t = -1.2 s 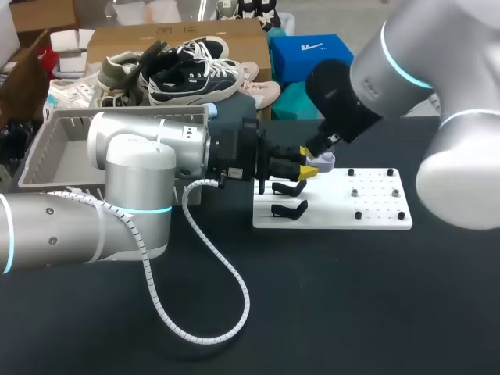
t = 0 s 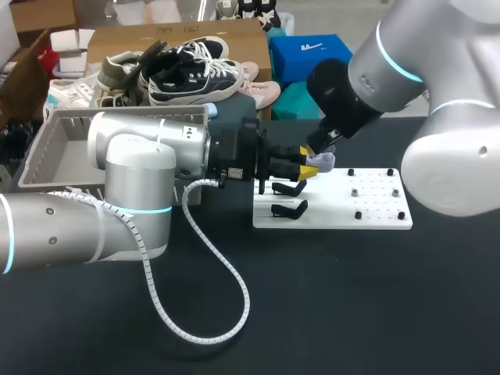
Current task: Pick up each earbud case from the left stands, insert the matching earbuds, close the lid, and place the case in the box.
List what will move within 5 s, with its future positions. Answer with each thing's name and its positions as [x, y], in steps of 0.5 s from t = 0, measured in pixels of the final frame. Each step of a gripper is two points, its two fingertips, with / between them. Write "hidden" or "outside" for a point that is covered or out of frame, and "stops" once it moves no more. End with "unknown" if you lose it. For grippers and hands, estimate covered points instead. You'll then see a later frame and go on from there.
robot's right gripper: [313, 152]/[319, 148] [315, 154]/[321, 150] [315, 156]/[320, 153] [314, 157]/[320, 154] [313, 157]/[319, 153] [312, 158]/[321, 152] [311, 158]/[323, 150] [316, 130]/[330, 124] [320, 132]/[334, 127] [323, 136]/[336, 131] [325, 140]/[338, 135]

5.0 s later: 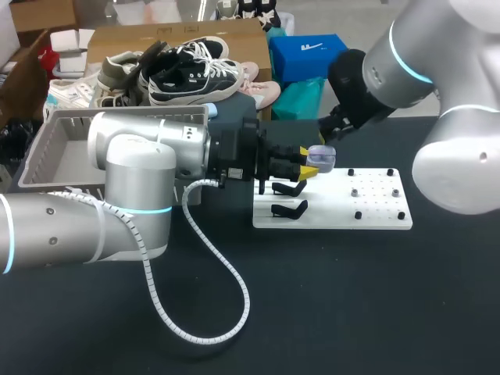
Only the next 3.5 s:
lavender earbud case: [321, 159] [320, 153] [327, 80] [313, 82] [270, 102] [240, 114] [209, 126] [184, 136]
robot's left gripper: [316, 161]/[317, 171] [316, 151]/[316, 161] [322, 81]/[325, 91] [306, 84]/[308, 93] [261, 103]/[265, 113] [215, 114]/[221, 123] [192, 123]/[198, 131] [176, 143]/[183, 149]
robot's right gripper: [325, 140]/[338, 135] [332, 138]/[345, 133] [339, 141]/[352, 137] [339, 141]/[351, 137] [342, 148]/[355, 144] [347, 153]/[359, 150] [351, 157]/[363, 153] [352, 161]/[364, 158]

